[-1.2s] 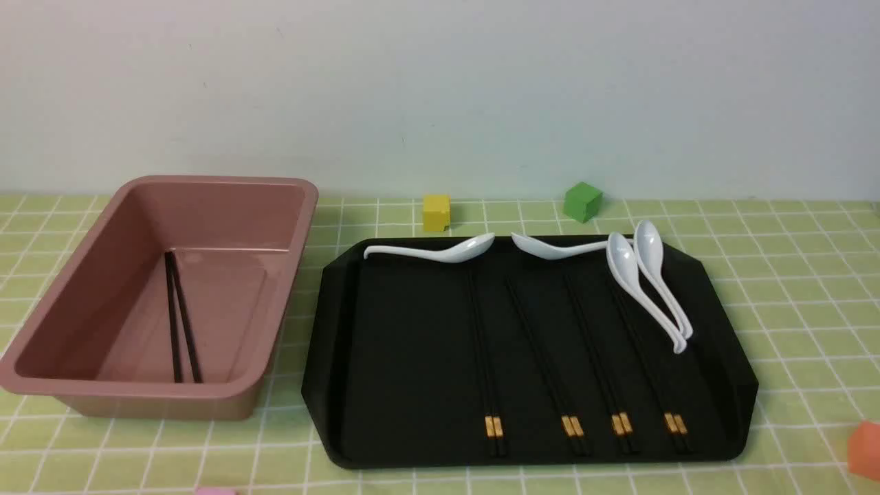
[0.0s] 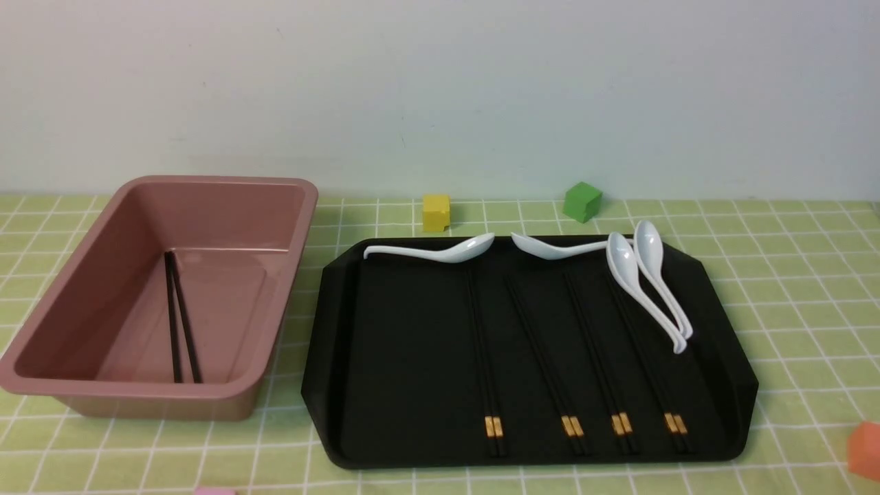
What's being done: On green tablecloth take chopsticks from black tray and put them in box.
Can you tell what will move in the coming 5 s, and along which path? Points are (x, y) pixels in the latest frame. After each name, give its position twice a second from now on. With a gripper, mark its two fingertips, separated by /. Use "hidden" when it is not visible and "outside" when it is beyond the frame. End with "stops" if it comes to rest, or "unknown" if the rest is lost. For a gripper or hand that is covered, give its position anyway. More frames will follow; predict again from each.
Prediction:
black chopstick pair with gold bands: (484, 362) (484, 362) (484, 362) (484, 362) (484, 362) (493, 341) (310, 202) (228, 233) (201, 298) (195, 319) (195, 319)
robot's left gripper: outside (68, 389)/(68, 388) (193, 462)/(193, 462) (414, 392)/(436, 388) (477, 392)/(510, 386) (488, 402)/(501, 400) (337, 200)/(353, 196) (201, 272)/(216, 268) (172, 215)/(196, 211) (12, 316)/(12, 316) outside

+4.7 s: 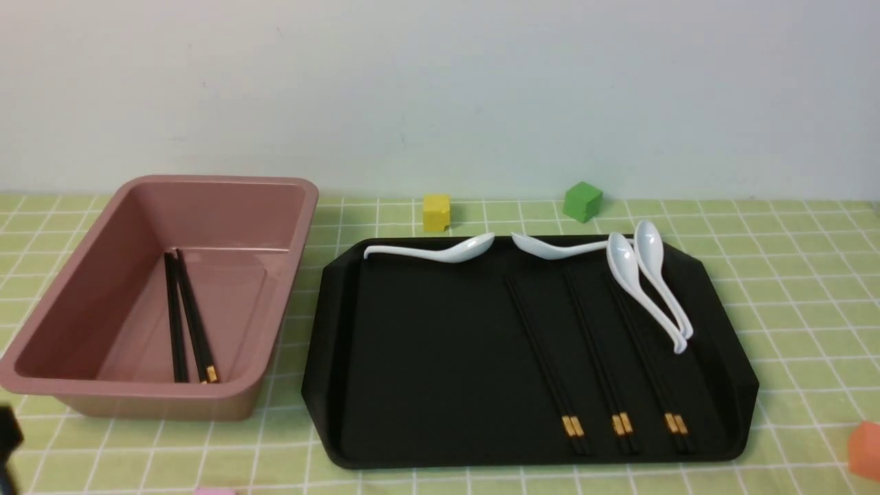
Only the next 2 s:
robot's left gripper: (1, 411)/(1, 411) outside outside outside outside

